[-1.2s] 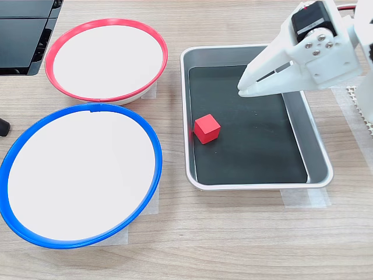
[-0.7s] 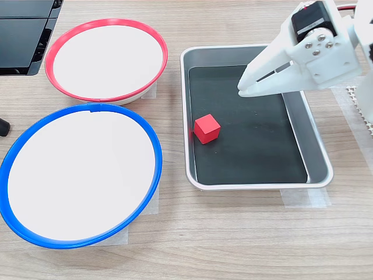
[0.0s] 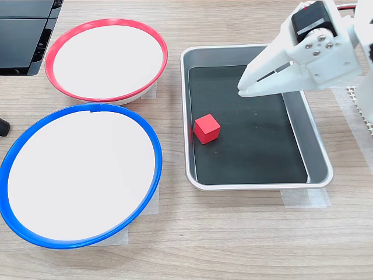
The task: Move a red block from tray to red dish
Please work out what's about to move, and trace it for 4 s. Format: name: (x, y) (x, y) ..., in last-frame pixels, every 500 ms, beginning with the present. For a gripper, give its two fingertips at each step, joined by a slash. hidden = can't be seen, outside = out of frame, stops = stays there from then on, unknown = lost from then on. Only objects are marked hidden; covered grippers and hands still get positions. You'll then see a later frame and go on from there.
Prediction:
red block: (207, 129) (207, 129) (207, 129) (216, 123) (155, 100) (94, 76) stops
white robot gripper: (238, 88)/(240, 94) (232, 72)/(236, 76) (191, 134)/(213, 112) (210, 134)/(222, 118) (151, 99)/(160, 93) (91, 64)/(99, 68) (140, 71)/(145, 76) (189, 78)/(192, 83) (238, 85)/(239, 91)

